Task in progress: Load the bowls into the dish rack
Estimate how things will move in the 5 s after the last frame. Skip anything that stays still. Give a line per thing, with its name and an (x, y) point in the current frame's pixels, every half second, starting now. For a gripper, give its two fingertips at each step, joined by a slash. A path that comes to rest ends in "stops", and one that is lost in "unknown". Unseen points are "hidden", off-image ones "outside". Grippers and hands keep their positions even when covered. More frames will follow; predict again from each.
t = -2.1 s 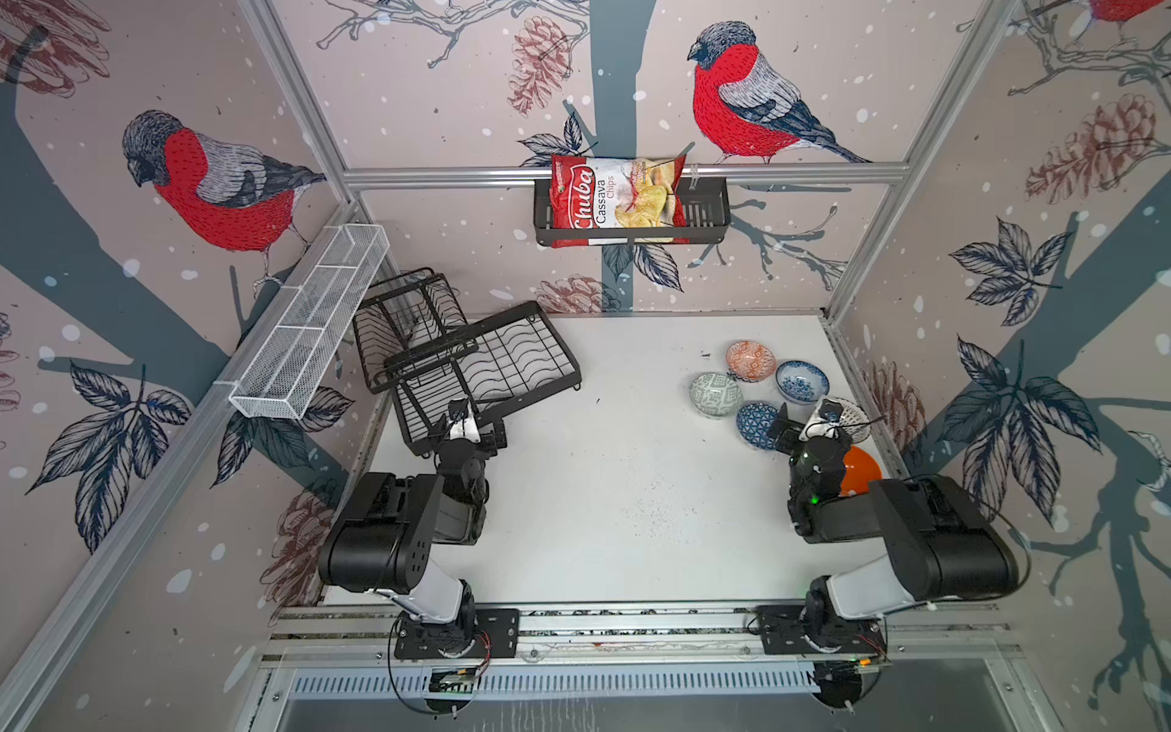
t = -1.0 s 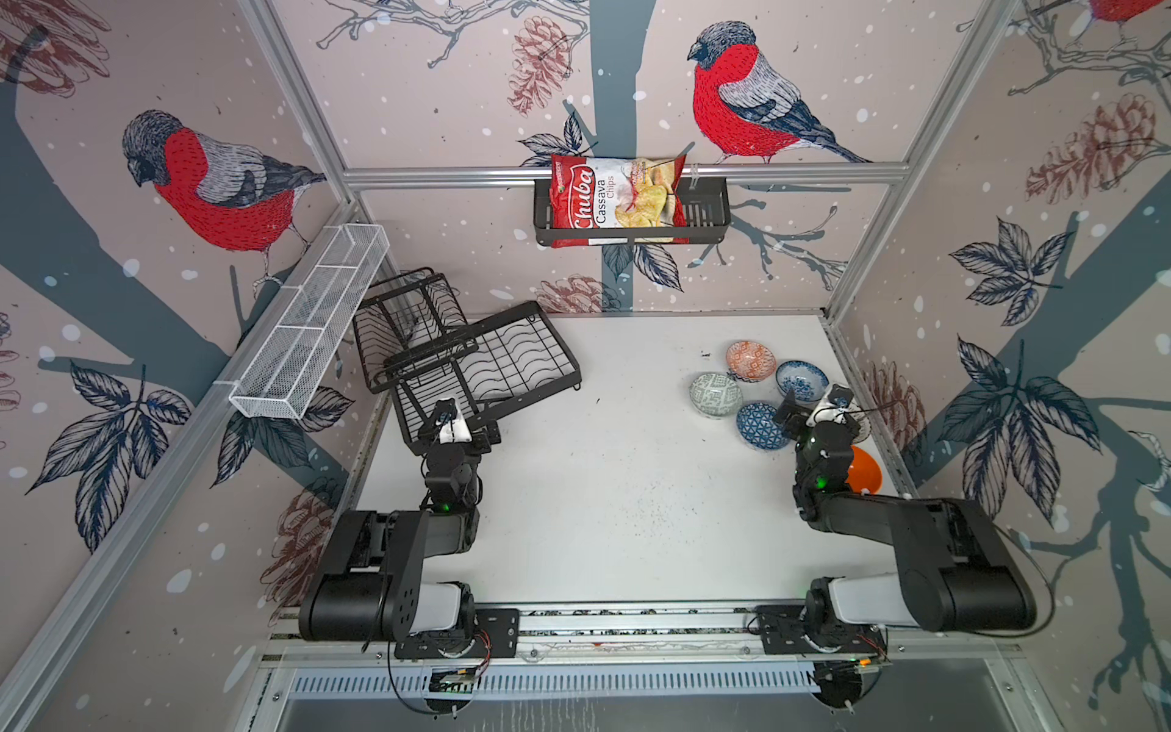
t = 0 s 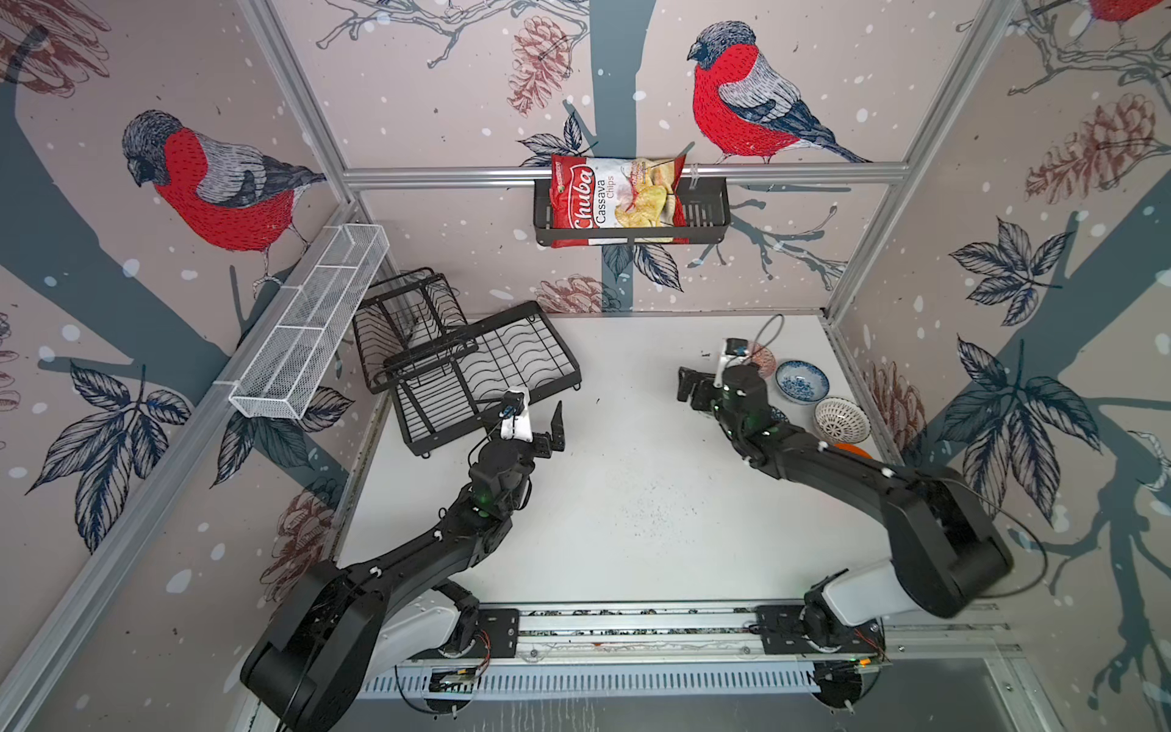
black wire dish rack: (465, 361) (465, 361) (465, 361) (466, 361) (475, 360) (489, 359) (524, 356) (551, 353) (560, 353) stops
robot's left gripper: (511, 399)/(559, 404) (499, 428)/(545, 424) (496, 440)/(541, 434) (490, 442)/(535, 434) (488, 442)/(534, 434) (487, 444)/(533, 435) (491, 443)/(536, 435) (505, 441)/(549, 436) (500, 442)/(543, 434) (456, 459)/(493, 434) (469, 456)/(503, 433)
robot's right gripper: (679, 370)/(720, 374) (580, 361)/(617, 356) (550, 352)/(581, 344) (557, 350)/(571, 345) (571, 352)/(572, 352) (589, 357)/(591, 357) (626, 365)/(627, 365) (654, 380)/(655, 380) (656, 380)/(666, 381) (647, 369)/(670, 371) (657, 372)/(663, 372)

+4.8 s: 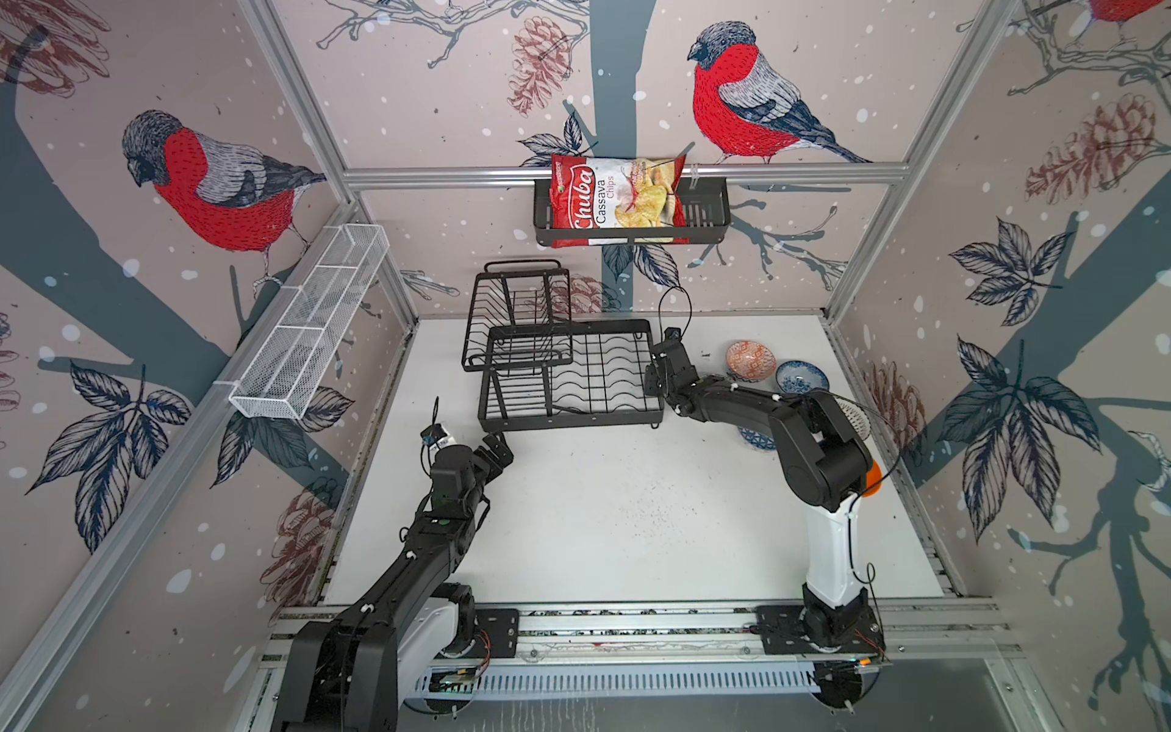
robot's left gripper: (466, 458)/(500, 434) (472, 457)/(506, 435) (484, 457)/(517, 437) (512, 452)/(548, 440) (544, 442)/(585, 443) (577, 422)/(623, 435) (651, 402)/(693, 432) (656, 419)/(691, 452) stops
robot's right gripper: (652, 372)/(665, 373) (661, 374)/(665, 374) (674, 374)/(677, 375) (675, 373)/(678, 374) (673, 376)/(689, 379) (678, 355)/(713, 362) (720, 371)/(763, 380) (731, 382)/(756, 388) (734, 387)/(751, 391) (733, 390)/(743, 392) (735, 391)/(737, 391)

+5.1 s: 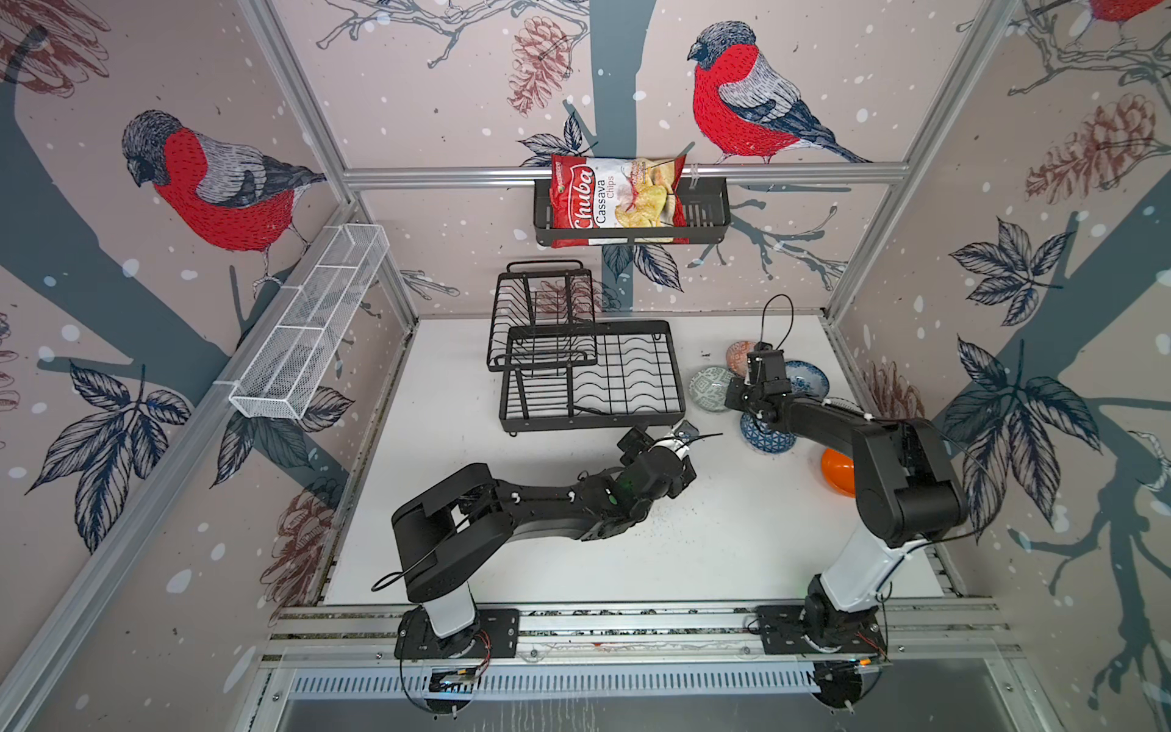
pale green patterned bowl: (714, 388) (715, 386) (672, 434) (641, 460) (639, 463) (643, 463) (647, 466) (651, 468) (664, 453) (681, 428) (694, 401)
robot's left gripper: (647, 424)/(684, 456) (643, 419)/(685, 448) (619, 433)/(665, 453) (589, 457)/(632, 464) (599, 459)/(625, 460) (610, 462)/(631, 463) (616, 463)/(628, 464) (623, 464)/(627, 464) (627, 464)/(630, 464) (649, 422)/(652, 422) (675, 384)/(678, 385)
robot's right gripper: (736, 391)/(739, 392) (739, 390)/(742, 391) (694, 431)/(697, 431) (661, 454)/(663, 454) (659, 456)/(666, 455) (659, 453)/(681, 449) (669, 442)/(711, 439) (680, 434)/(722, 435) (686, 431)/(728, 435) (724, 376)/(763, 391) (729, 345)/(763, 362)

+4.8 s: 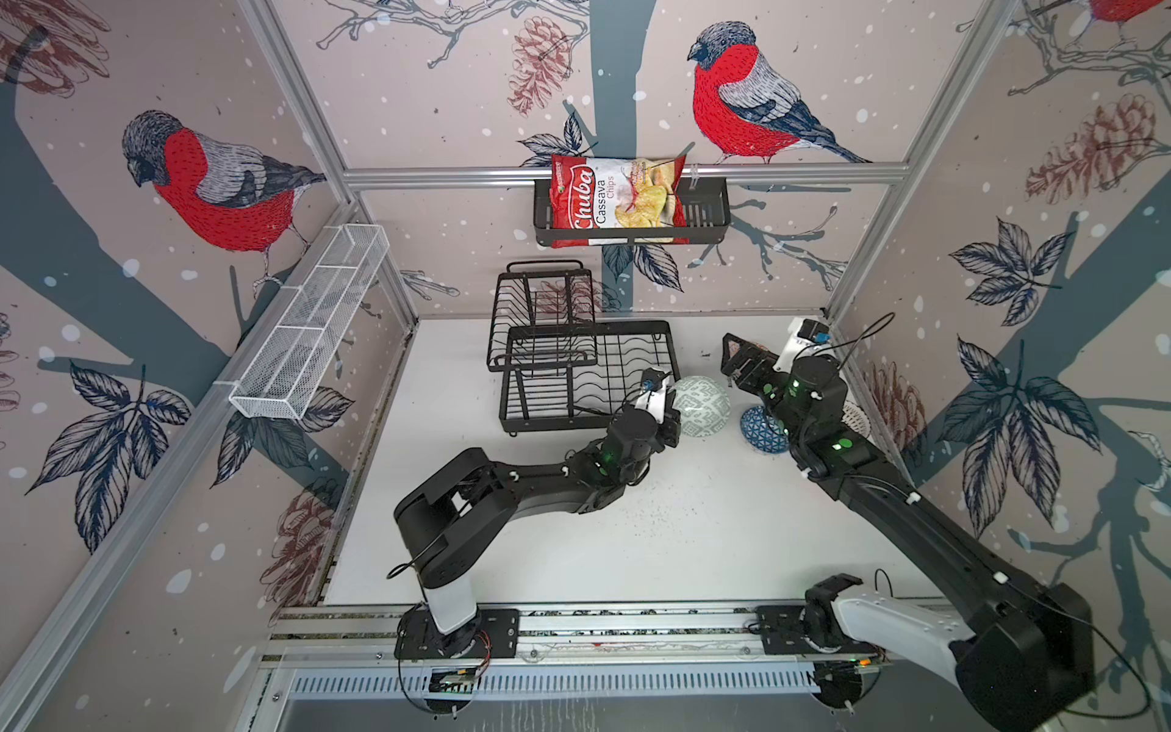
pale green patterned bowl: (697, 406) (690, 393) (683, 382) (679, 382) (674, 382) (672, 382) (683, 376) (697, 368) (684, 362) (651, 352) (618, 342)
robot's left gripper: (671, 391)/(675, 392) (663, 377)/(667, 377) (660, 378)/(663, 378) (657, 383)/(661, 384) (654, 386)/(657, 387) (649, 387)/(653, 387) (646, 387)/(663, 391) (627, 389)/(674, 400) (592, 406)/(642, 420) (564, 399)/(613, 412) (559, 401)/(604, 418)
robot's right gripper: (728, 336)/(764, 353) (724, 347)/(755, 363) (700, 358)/(720, 373) (676, 360)/(686, 376) (670, 364)/(676, 375) (666, 373)/(667, 375) (675, 369)/(676, 370) (698, 358)/(698, 359) (676, 356)/(677, 357) (640, 342)/(641, 343) (611, 336)/(612, 337)

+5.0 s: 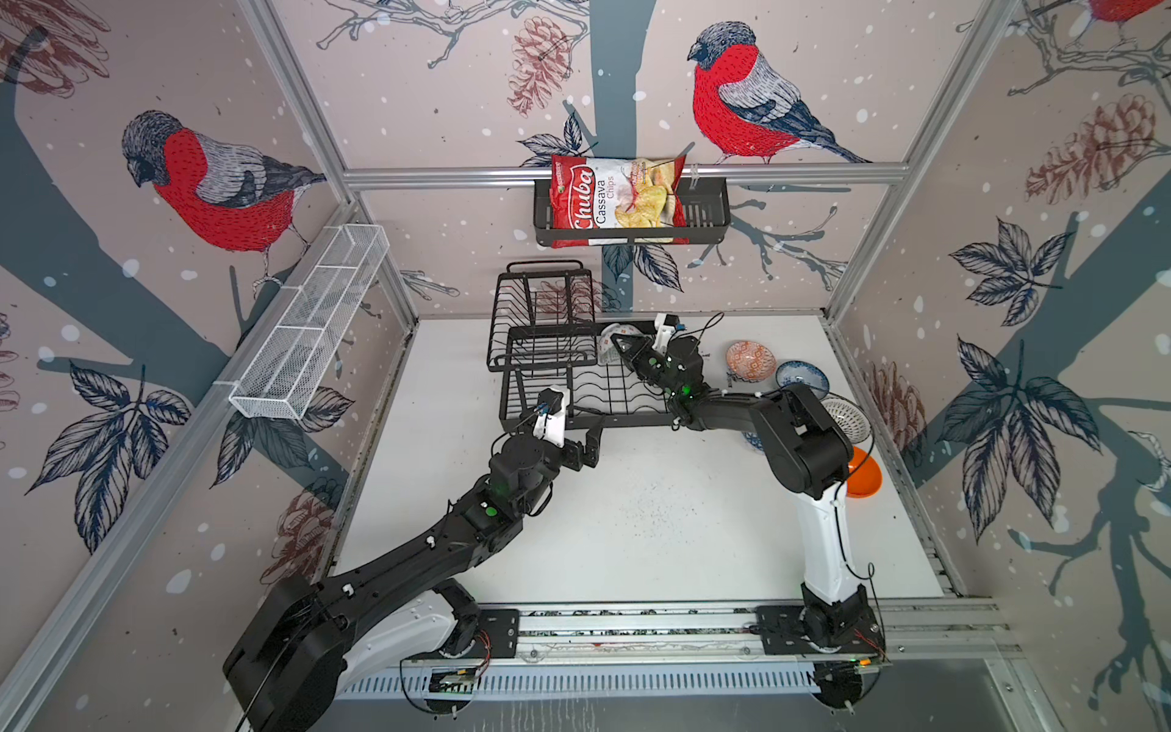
pale green patterned bowl: (618, 342) (600, 339) (589, 339) (582, 339) stops
robot's right gripper: (611, 336)/(612, 337) (595, 331)/(596, 332) (581, 335)/(581, 336) (580, 328)/(580, 329) stops

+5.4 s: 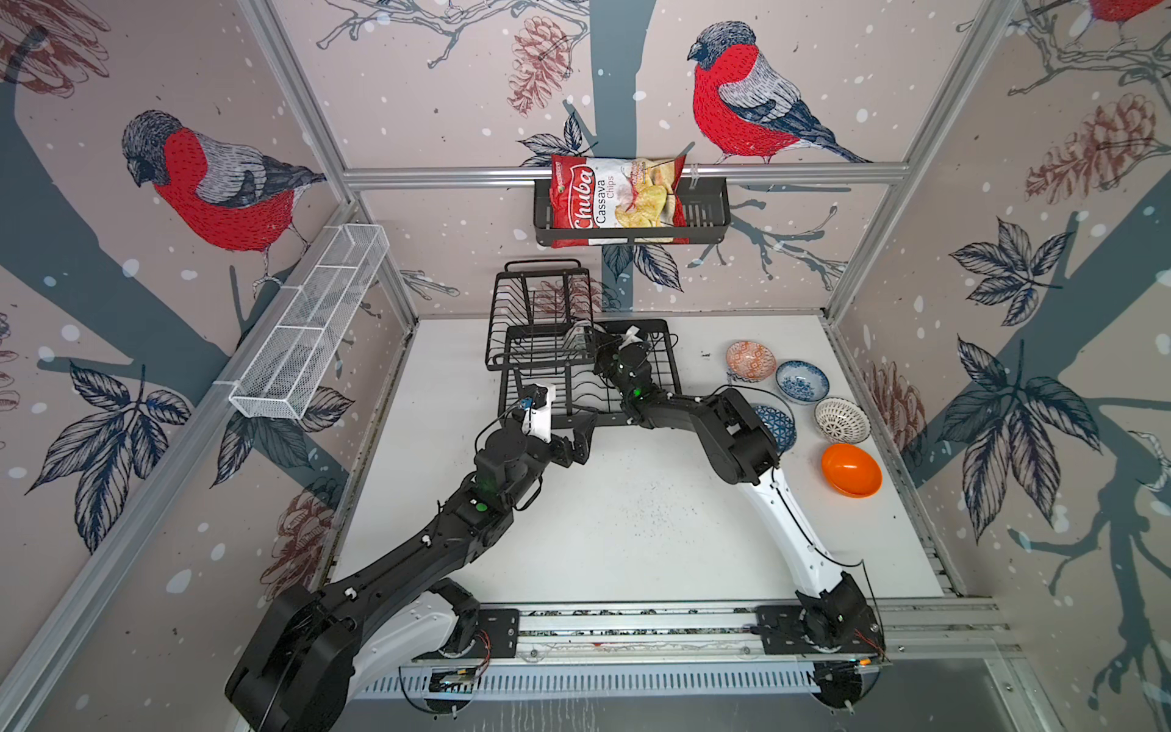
robot's left gripper: (552, 400)/(595, 415) (552, 400)/(595, 415) (552, 401)/(595, 415) (552, 401)/(595, 415) (550, 401)/(593, 416) (565, 398)/(607, 419) (624, 376)/(666, 401) (662, 394)/(698, 422) (684, 399)/(717, 430) stops
robot's right gripper: (584, 328)/(584, 330) (585, 328)/(584, 333) (585, 327)/(585, 334) (594, 323)/(594, 332) (619, 325)/(621, 336) (638, 323)/(649, 339) (687, 328)/(718, 352) (752, 389)/(788, 416) (773, 428)/(802, 457) (773, 434)/(793, 452) (773, 443)/(784, 451)

